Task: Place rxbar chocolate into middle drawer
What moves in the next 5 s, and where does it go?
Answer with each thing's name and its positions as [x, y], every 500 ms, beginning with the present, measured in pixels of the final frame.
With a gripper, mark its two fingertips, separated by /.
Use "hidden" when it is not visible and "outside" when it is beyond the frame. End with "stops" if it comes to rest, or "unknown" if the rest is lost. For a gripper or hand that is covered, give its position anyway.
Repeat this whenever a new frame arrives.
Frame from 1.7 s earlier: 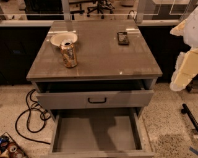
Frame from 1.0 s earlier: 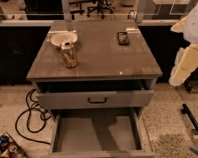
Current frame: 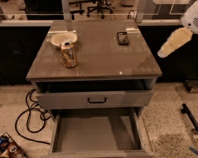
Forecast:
robot gripper: [161, 55]/[183, 19] [158, 50]/[185, 19] [153, 48]/[184, 19] [145, 44]/[176, 18] [132, 38]/[163, 17] [122, 35]/[153, 17] [115, 37]/[146, 21] [111, 39]/[141, 25] [109, 40]/[139, 28] [108, 40]/[137, 30] [107, 41]/[136, 33]

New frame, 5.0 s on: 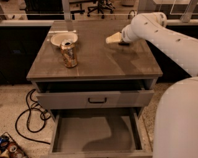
black rxbar chocolate bar: [123, 38] [123, 38] [123, 38] [123, 38] [123, 38] [124, 38] [125, 35] [128, 28] [130, 25] [131, 28] [129, 39]
robot gripper: [107, 41]/[136, 33] [108, 42]/[136, 34] [110, 41]/[136, 35] [112, 40]/[134, 36] [116, 39]/[131, 36] [118, 39]/[129, 37] [120, 35]/[130, 33] [123, 29]/[132, 27] [125, 27]/[135, 23] [127, 30]/[135, 25] [125, 42]/[133, 35]

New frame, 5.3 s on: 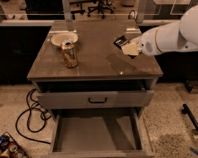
black rxbar chocolate bar: [127, 47] [125, 60] [125, 64] [126, 72] [126, 94] [125, 113] [126, 125] [122, 126] [112, 130] [104, 133] [100, 133]
robot gripper: [123, 50]/[131, 43] [123, 64]/[129, 54] [124, 71]/[130, 59] [125, 79]/[130, 67] [124, 101]/[128, 88] [124, 119]/[127, 107] [126, 132]/[127, 119] [122, 133]/[123, 121] [112, 135]/[113, 125] [104, 137]/[105, 128] [99, 138]/[101, 129]

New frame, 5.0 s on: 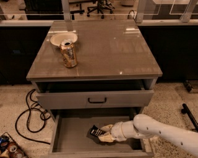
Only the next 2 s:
black rxbar chocolate bar: [100, 133] [99, 133] [99, 134] [99, 138] [103, 143]
robot gripper: [99, 138]/[101, 129] [99, 138]/[101, 129] [98, 138]/[100, 129] [98, 143]/[101, 129] [98, 150]/[104, 124]

